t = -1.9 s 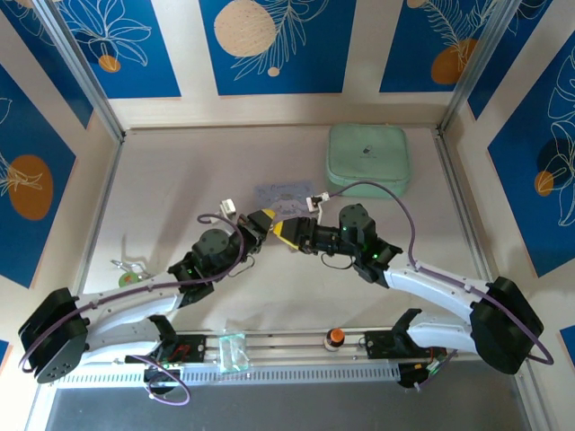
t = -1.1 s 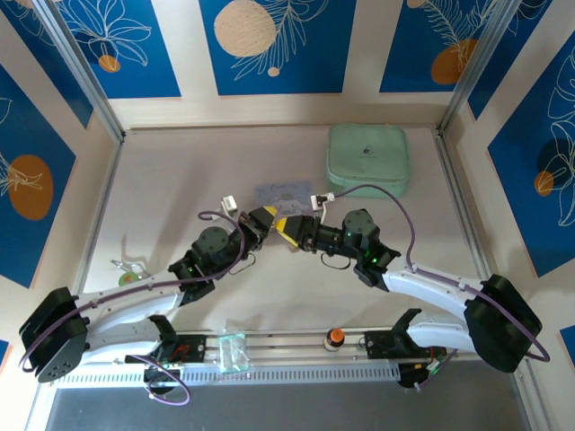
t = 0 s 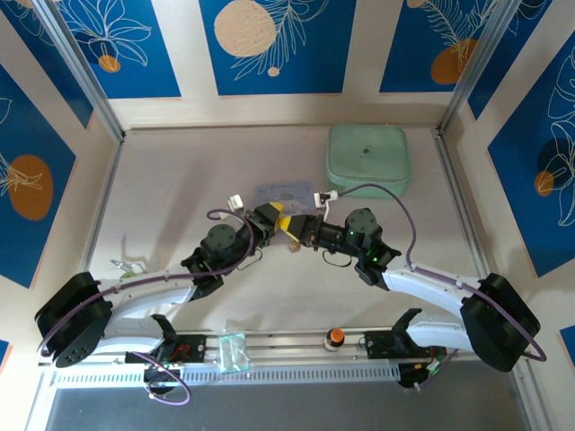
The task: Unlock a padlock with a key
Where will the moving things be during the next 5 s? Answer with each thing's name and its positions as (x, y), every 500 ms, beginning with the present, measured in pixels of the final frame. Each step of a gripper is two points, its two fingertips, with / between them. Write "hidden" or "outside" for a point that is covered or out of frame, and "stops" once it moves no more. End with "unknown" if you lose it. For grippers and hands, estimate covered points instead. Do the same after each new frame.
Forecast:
small metal key with ring: (278, 224) (278, 224) (278, 224) (278, 223) (276, 222) (274, 219) (276, 213) (276, 214) (275, 215) (274, 215) (288, 219)
left gripper: (283, 207)/(278, 224) (282, 204)/(275, 230) (280, 208)/(274, 227) (278, 212)/(274, 223) (275, 213)/(272, 220) (273, 209)/(271, 216) (274, 201)/(272, 209) (276, 202)/(273, 210) (275, 204)/(273, 212) (273, 204)/(270, 214) (276, 206)/(272, 218)
right gripper: (279, 222)/(279, 225) (280, 223)/(279, 227) (281, 225)/(280, 228) (281, 225)/(280, 229) (282, 222)/(283, 229) (282, 217)/(286, 228) (279, 214)/(279, 224) (276, 213)/(276, 222) (275, 214)/(276, 220) (274, 215)/(275, 218) (289, 218)/(290, 222)

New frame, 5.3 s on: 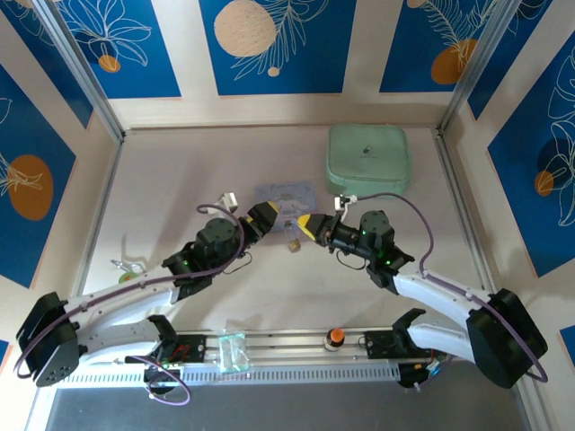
small metal key with ring: (296, 222) (317, 233) (318, 236) (317, 240) (313, 244) (310, 249) (309, 248) (308, 248) (308, 248) (307, 247) (303, 248)
left gripper: (278, 207)/(272, 220) (296, 236)/(296, 249) (300, 236)/(298, 251) (299, 234)/(297, 249) (298, 234)/(296, 249) (298, 235)/(296, 249) (297, 235)/(295, 249) (296, 236)/(294, 250) (296, 237)/(294, 250) (297, 239)/(295, 250) (298, 242)/(296, 250)
right gripper: (298, 220)/(298, 224) (319, 231)/(318, 234) (320, 234)/(319, 238) (319, 238)/(318, 242) (316, 243)/(315, 247) (313, 247)/(312, 250) (312, 247)/(311, 250) (311, 247)/(310, 250) (311, 247)/(310, 249) (310, 246)/(309, 249) (305, 246)/(305, 250)

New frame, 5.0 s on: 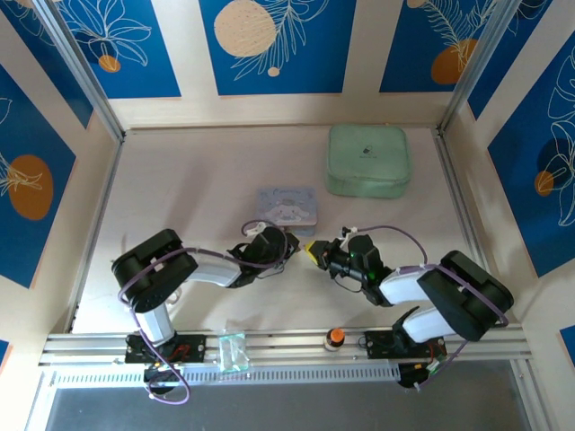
brass padlock: (295, 246) (296, 244) (298, 240) (299, 238) stops
left gripper: (298, 242)/(296, 250) (299, 240)/(297, 247) (301, 237)/(298, 244) (303, 235)/(300, 243) (304, 233)/(301, 242) stops

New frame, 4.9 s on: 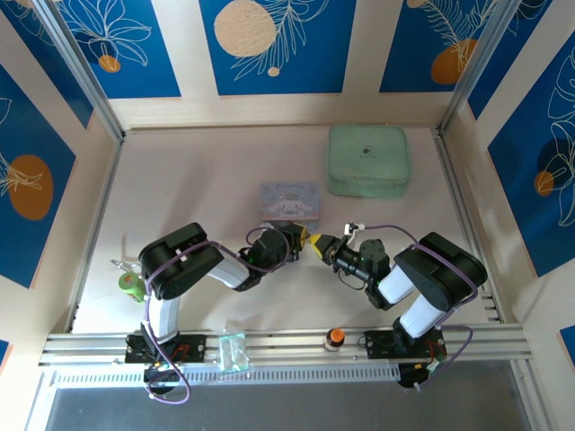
small metal key with ring: (308, 238) (308, 238) (310, 240) (309, 238) (310, 237) (311, 236) (311, 237) (313, 240) (314, 245) (309, 251) (304, 255)
brass padlock: (302, 236) (302, 236) (302, 236) (303, 236) (304, 236) (304, 235) (305, 236) (307, 238) (308, 242) (305, 247) (302, 249)
lavender cartoon tin box: (290, 207) (290, 207) (290, 207) (292, 207) (293, 207) (294, 207) (295, 207) (297, 207) (300, 209) stops
left gripper: (307, 232)/(304, 241) (307, 232)/(304, 241) (307, 232)/(304, 241) (308, 231)/(305, 241) (309, 231)/(305, 240) (309, 231)/(305, 240) (308, 231)/(305, 240) (311, 233)/(308, 242) (310, 237)/(307, 245) (307, 241)/(303, 250) (305, 243)/(301, 252)
right gripper: (310, 237)/(309, 241) (310, 237)/(309, 241) (312, 241)/(311, 244) (310, 237)/(309, 241) (311, 236)/(310, 239) (312, 235)/(311, 238) (311, 235)/(310, 239) (315, 235)/(314, 241) (324, 233)/(322, 242) (314, 243)/(314, 257) (303, 258)/(307, 272)

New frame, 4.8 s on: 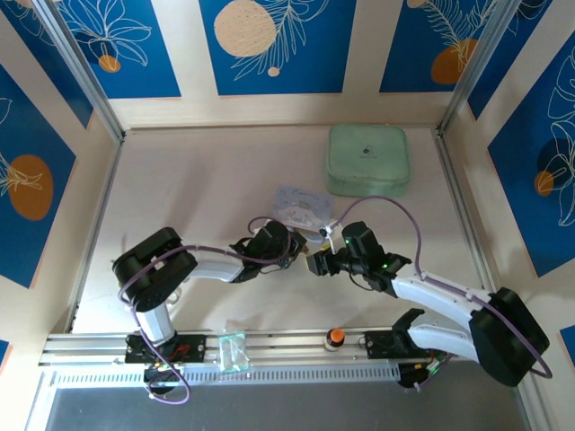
small metal key with ring: (306, 254) (300, 257) (299, 258) (298, 258) (298, 260) hidden hidden hidden (271, 261) hidden hidden
brass padlock: (304, 249) (301, 249) (299, 250) (298, 250) (296, 252) hidden hidden hidden (278, 254) hidden hidden
left gripper: (305, 242)/(302, 251) (303, 244)/(300, 252) (301, 244)/(298, 252) (300, 245)/(297, 253) (298, 248)/(295, 256) (290, 249)/(287, 257) (285, 252)/(282, 260) (289, 252)/(286, 262) (282, 239)/(279, 253) (266, 240)/(263, 254) (263, 239)/(261, 253)
right gripper: (307, 256)/(310, 270) (298, 260)/(302, 274) (298, 257)/(302, 270) (298, 257)/(300, 266) (301, 251)/(302, 260) (308, 247)/(309, 257) (312, 245)/(313, 255) (308, 245)/(309, 256) (290, 246)/(292, 259) (272, 248)/(274, 260) (269, 247)/(271, 260)

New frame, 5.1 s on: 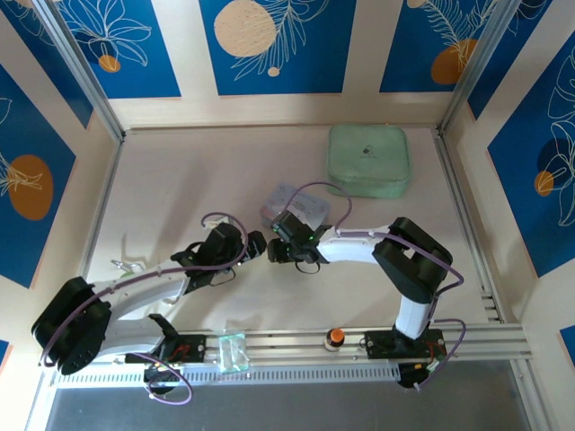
small metal key with ring: hidden (283, 264) (295, 267) (293, 261) (311, 266) (315, 261) (318, 254) (319, 245) (320, 237) (325, 239) (332, 250)
brass padlock: hidden (287, 253) (298, 255) (297, 249) (315, 254) (320, 251) (323, 244) (324, 236) (326, 230) (329, 232) (335, 241)
lavender cartoon tin box: (295, 211) (297, 213) (302, 216) (306, 212) (312, 216) (316, 215) (314, 211) (313, 210) (312, 210) (310, 209) (307, 207)
left gripper: (263, 239)/(261, 252) (270, 222)/(267, 237) (285, 205)/(282, 220) (287, 209)/(284, 224) (295, 226)/(289, 242) (301, 224)/(296, 241) (300, 224)/(295, 242) (299, 225)/(294, 242) (298, 226)/(293, 243) (295, 223)/(290, 240) (288, 214)/(284, 230)
right gripper: (270, 247)/(271, 260) (283, 250)/(284, 260) (298, 253)/(298, 262) (298, 248)/(297, 256) (316, 252)/(315, 259) (322, 248)/(320, 254) (324, 241)/(323, 247) (326, 233)/(324, 239) (327, 227)/(326, 233) (330, 229)/(329, 235) (336, 238)/(336, 244)

